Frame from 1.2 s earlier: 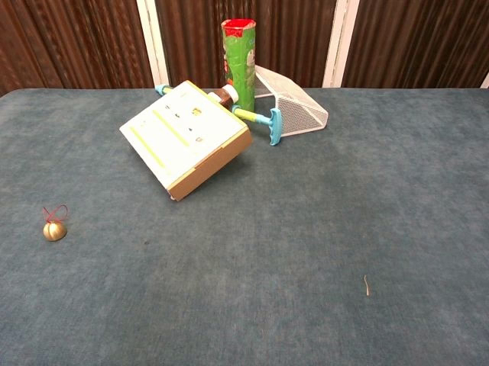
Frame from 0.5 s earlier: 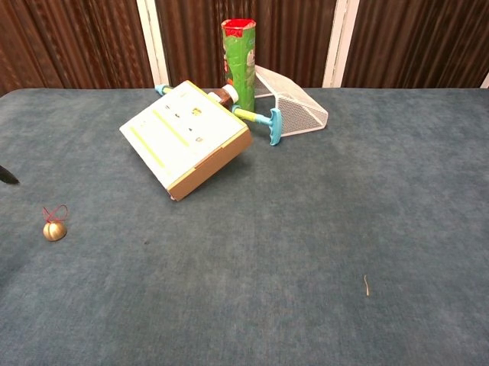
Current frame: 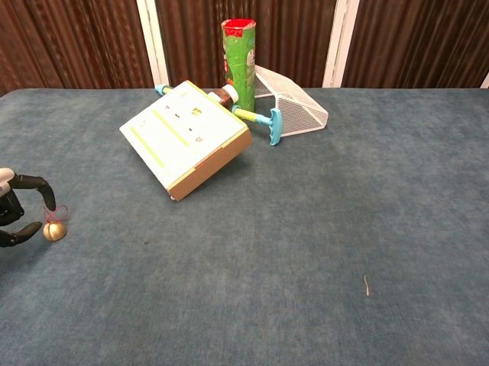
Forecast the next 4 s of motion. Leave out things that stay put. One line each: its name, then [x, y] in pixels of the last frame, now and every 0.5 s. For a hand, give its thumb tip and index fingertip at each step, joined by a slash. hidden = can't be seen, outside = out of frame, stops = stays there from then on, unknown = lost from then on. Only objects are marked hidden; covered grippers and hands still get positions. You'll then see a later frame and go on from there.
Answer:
small golden bell with red string: [54, 230] [54, 230] [55, 230] [55, 229] [54, 227] [50, 219] [43, 205] [45, 214] [48, 226]
robot hand: [41, 223]/[53, 210] [47, 222]/[52, 213] [50, 226]/[55, 219] [50, 225]/[49, 222] [49, 223]/[47, 220] [44, 215]/[43, 211] [38, 198]/[39, 196] [40, 208]/[40, 205] [25, 218]/[42, 181]

